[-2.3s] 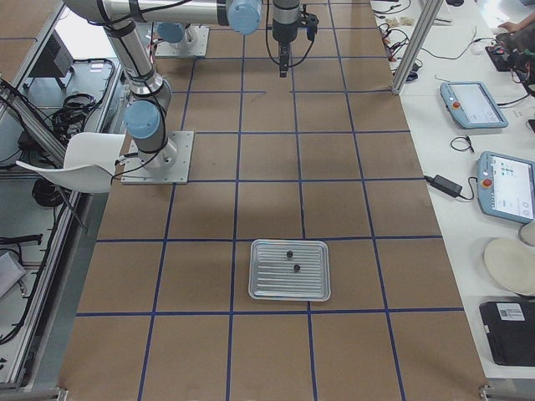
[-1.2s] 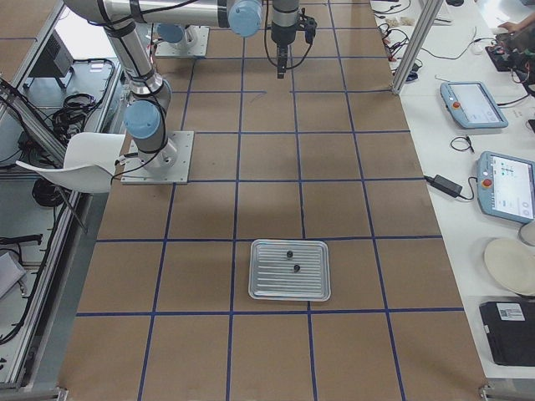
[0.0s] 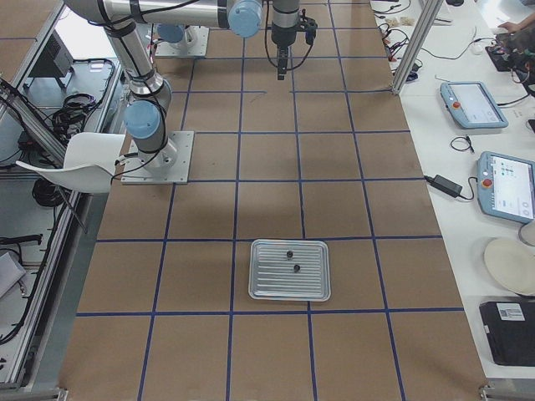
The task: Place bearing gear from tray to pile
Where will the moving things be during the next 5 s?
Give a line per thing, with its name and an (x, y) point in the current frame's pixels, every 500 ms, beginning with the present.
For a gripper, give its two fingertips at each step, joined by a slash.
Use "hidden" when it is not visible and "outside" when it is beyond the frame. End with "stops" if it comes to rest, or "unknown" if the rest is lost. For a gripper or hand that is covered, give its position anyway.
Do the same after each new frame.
robot's right gripper: (281, 63)/(281, 80) (288, 90)/(291, 110) (296, 142)/(306, 163) (301, 187)/(317, 206) (298, 220)/(315, 237) (291, 236)/(308, 252) (286, 242)/(302, 256) (281, 247)/(296, 261) (280, 249)/(292, 260) (283, 254)/(287, 258) (282, 250)/(287, 254)

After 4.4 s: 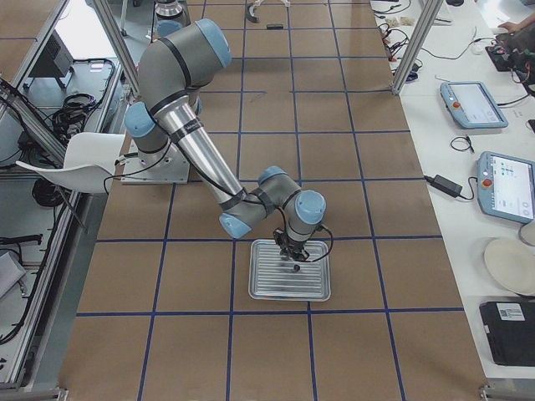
small dark bearing gear: (289, 254) (291, 246) (293, 236) (296, 196) (299, 157) (302, 118) (292, 90) (288, 86) (284, 84) (279, 82) hidden
robot's left gripper: outside outside outside outside outside outside outside outside outside outside outside/(296, 9)
robot's right gripper: (283, 253)/(288, 258) (282, 252)/(287, 257) (284, 234)/(288, 239) (290, 201)/(293, 206) (301, 161)/(303, 166) (299, 111)/(300, 115) (288, 81)/(288, 85) (278, 78)/(278, 82) (281, 75)/(281, 83) (298, 75)/(298, 90) (310, 98)/(311, 115)

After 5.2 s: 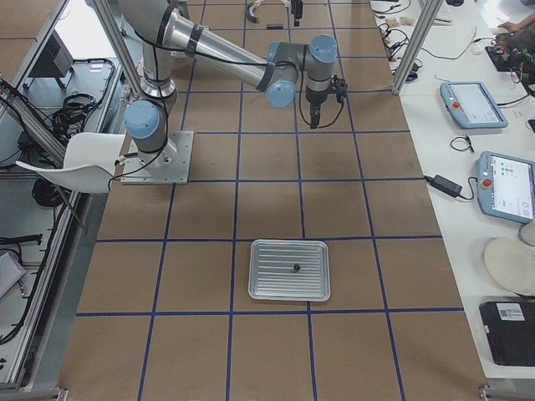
small dark bearing gear: hidden hidden (279, 82) (279, 82) (279, 82) (279, 82) (282, 74) (287, 58) (292, 43) (287, 26) (283, 11)
small dark bearing gear: (297, 268) (297, 268) (297, 268) (297, 268) (297, 268) (297, 268) (298, 269) (299, 271) (301, 271) (306, 215) (310, 162)
robot's left gripper: (293, 21)/(296, 32) (287, 56)/(288, 68) (285, 68)/(286, 80) (283, 71)/(284, 84) (282, 74)/(283, 86) (280, 76)/(281, 87) (280, 81)/(280, 84) (287, 66)/(288, 70) (292, 37)/(292, 41) (286, 15)/(286, 18) (282, 11)/(281, 13)
robot's right gripper: (313, 113)/(313, 132) (308, 155)/(312, 176) (296, 196)/(302, 219) (299, 226)/(306, 251) (302, 242)/(310, 267) (297, 253)/(304, 276) (292, 261)/(297, 277) (293, 265)/(295, 273) (295, 259)/(297, 266) (305, 203)/(306, 210) (305, 144)/(306, 149)

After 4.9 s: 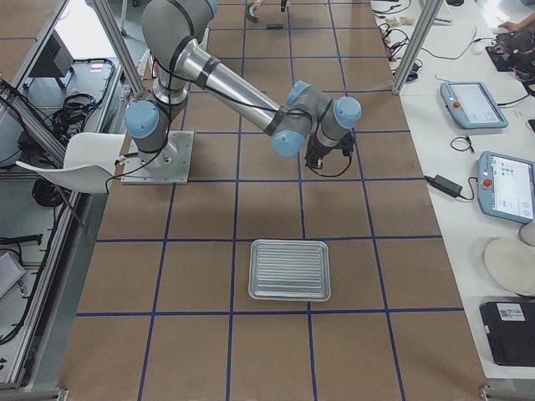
small dark bearing gear: (311, 165) (299, 137) (287, 110) (274, 82) hidden hidden hidden hidden hidden hidden hidden
robot's left gripper: (282, 10)/(281, 13) (283, 6)/(281, 15) (287, 8)/(287, 18) (290, 18)/(292, 30) (291, 30)/(292, 42) (284, 57)/(284, 69) (277, 74)/(277, 87) (278, 78)/(278, 90) (276, 80)/(276, 89) (279, 76)/(279, 80) (284, 40)/(284, 44)
robot's right gripper: (306, 150)/(307, 155) (296, 106)/(295, 111) (281, 82)/(280, 86) (275, 77)/(274, 82) (293, 77)/(288, 93) (299, 92)/(296, 109) (305, 96)/(300, 113) (310, 105)/(305, 124) (309, 103)/(305, 121) (302, 90)/(298, 109) (296, 79)/(290, 98)

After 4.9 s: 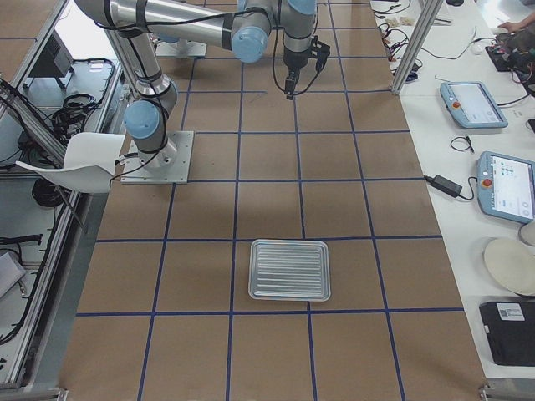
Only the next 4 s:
robot's left gripper: (284, 44)/(284, 48) (281, 12)/(280, 16) (279, 8)/(278, 11) (280, 6)/(279, 11) outside/(283, 8) outside/(295, 4) outside/(297, 4) outside/(288, 5) outside
robot's right gripper: (296, 81)/(290, 99) (295, 65)/(291, 83) (296, 59)/(294, 76) (303, 55)/(301, 73) (304, 54)/(302, 72) (296, 63)/(294, 81) (290, 74)/(289, 91) (294, 77)/(293, 93) (299, 74)/(299, 90)

